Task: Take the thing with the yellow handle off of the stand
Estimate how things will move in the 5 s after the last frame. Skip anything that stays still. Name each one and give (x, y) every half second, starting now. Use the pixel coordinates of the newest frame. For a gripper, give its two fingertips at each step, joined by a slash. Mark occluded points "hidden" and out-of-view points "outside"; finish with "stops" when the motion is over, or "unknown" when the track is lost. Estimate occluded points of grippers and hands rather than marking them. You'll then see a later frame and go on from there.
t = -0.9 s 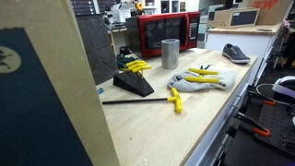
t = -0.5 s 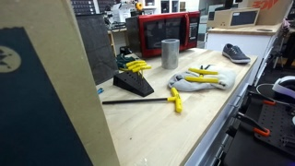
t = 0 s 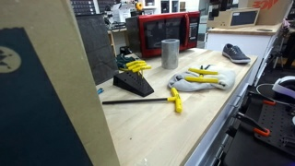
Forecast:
yellow T-handle hex key: (136, 71) (136, 71) (136, 71) (136, 71) (136, 71) (136, 71) (136, 71) (138, 70) (138, 66) (138, 54) (143, 37)
gripper: (222, 11)/(215, 16) (193, 24)/(191, 29) (171, 32)/(171, 37) (152, 38)/(154, 43) (138, 49)/(140, 54) (132, 55)/(134, 60) (130, 61)/(131, 65) (130, 64)/(130, 65) (129, 61)/(130, 62) (127, 48)/(128, 49) (134, 31)/(135, 32)

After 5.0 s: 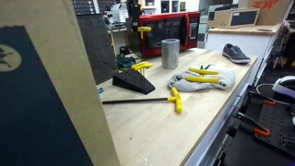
yellow T-handle hex key: (143, 37) (168, 32) (192, 36) (203, 45) (214, 54) (218, 61) (219, 68) (220, 74) stops
gripper: (134, 31)/(135, 32) (159, 28)/(161, 29) (183, 34)/(185, 35) (196, 44)/(200, 44) (210, 56)/(214, 56) (220, 62)/(225, 61) (206, 59)/(225, 56) (192, 48)/(214, 49) (188, 45)/(206, 50) (183, 44)/(192, 52) (179, 35)/(178, 41)

